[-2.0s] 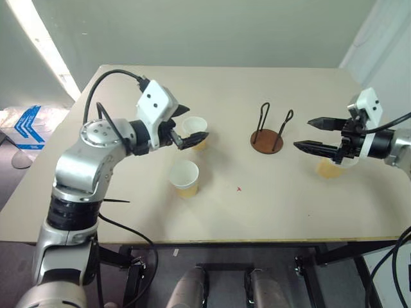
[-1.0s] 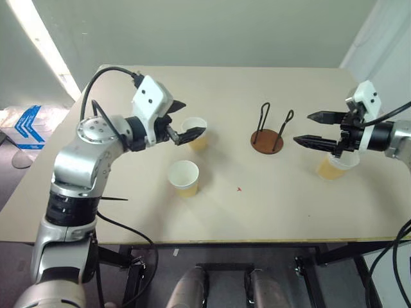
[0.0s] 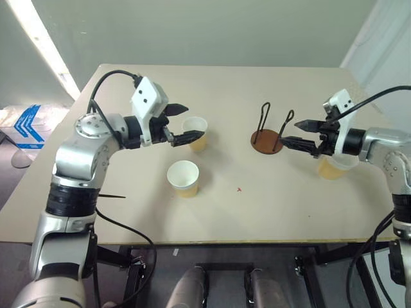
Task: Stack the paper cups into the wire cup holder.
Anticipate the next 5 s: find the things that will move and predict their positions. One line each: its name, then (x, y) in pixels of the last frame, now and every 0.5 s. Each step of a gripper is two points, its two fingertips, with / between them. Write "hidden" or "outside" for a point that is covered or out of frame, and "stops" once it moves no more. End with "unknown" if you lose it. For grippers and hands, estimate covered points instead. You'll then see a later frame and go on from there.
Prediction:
wire cup holder with wooden base: (269, 133) (269, 133) (269, 133) (264, 138) (253, 155) (242, 171) (238, 178) stops
yellow and white paper cup: (184, 178) (184, 178) (184, 178) (184, 178) (184, 178) (184, 178) (184, 178) (184, 178) (184, 177) (184, 174) (209, 155)
left gripper: (189, 108)/(205, 133) (189, 109)/(205, 133) (189, 108)/(205, 132) (190, 112)/(205, 137) (191, 129)/(201, 156) (193, 145)/(197, 175) (186, 156)/(186, 187) (177, 164)/(171, 196) (179, 171)/(174, 197) (182, 177)/(184, 188) (206, 158)/(210, 168)
right gripper: (294, 124)/(279, 139) (293, 126)/(277, 138) (283, 123)/(269, 132) (273, 130)/(268, 133) (265, 149)/(262, 155) (258, 168)/(256, 177) (266, 170)/(260, 187) (285, 156)/(274, 175) (291, 145)/(278, 166) (295, 137)/(281, 159) (301, 138)/(288, 162)

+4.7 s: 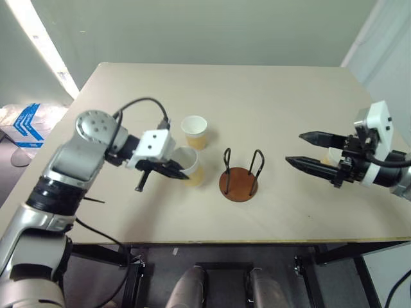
yellow and white paper cup: (187, 166) (224, 148) (248, 148) (250, 171) (249, 174) (247, 173) (245, 172) stops
yellow and white paper cup: (339, 161) (341, 163) (343, 164) (345, 165) (345, 165) (343, 164) (334, 140) (325, 112) (269, 131) (253, 148) (250, 150)
left gripper: (185, 170)/(189, 178) (220, 150)/(224, 162) (245, 149)/(245, 160) (262, 150)/(252, 166) (241, 125)/(238, 145) (222, 114)/(226, 133) (213, 126)/(215, 146) (201, 141)/(202, 160) (205, 137)/(205, 157) (207, 132)/(206, 153) (207, 131)/(206, 152)
right gripper: (299, 136)/(285, 158) (303, 139)/(291, 164) (317, 135)/(303, 161) (339, 127)/(321, 150) (349, 140)/(334, 162) (350, 151)/(338, 172) (340, 136)/(328, 152) (331, 116)/(317, 127) (274, 136)/(266, 148) (257, 153)/(252, 163) (253, 156)/(249, 165)

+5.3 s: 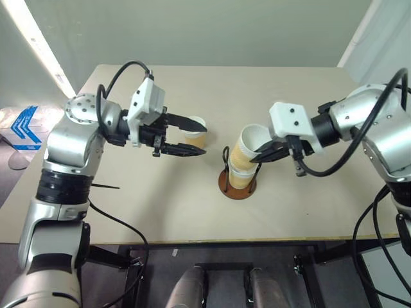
yellow and white paper cup: (251, 147) (249, 154) (245, 165) (245, 167) stops
yellow and white paper cup: (195, 133) (195, 133) (195, 133) (195, 133) (195, 133) hidden (218, 115) (233, 124) (247, 143) (250, 153) (251, 164)
left gripper: (207, 130)/(207, 152) (206, 126)/(206, 147) (205, 120)/(206, 141) (197, 123)/(196, 143) (199, 127)/(198, 142) (196, 131)/(196, 138) (209, 122)/(214, 133) (227, 125)/(234, 141) (241, 142)/(245, 159) (253, 140)/(249, 162) (270, 128)/(252, 162)
right gripper: (254, 151)/(250, 161) (256, 130)/(251, 149) (257, 106)/(253, 135) (281, 105)/(274, 134) (292, 114)/(283, 141) (297, 114)/(287, 140) (308, 127)/(299, 155) (321, 132)/(310, 162) (330, 133)/(316, 163) (333, 133)/(318, 163) (334, 131)/(319, 160)

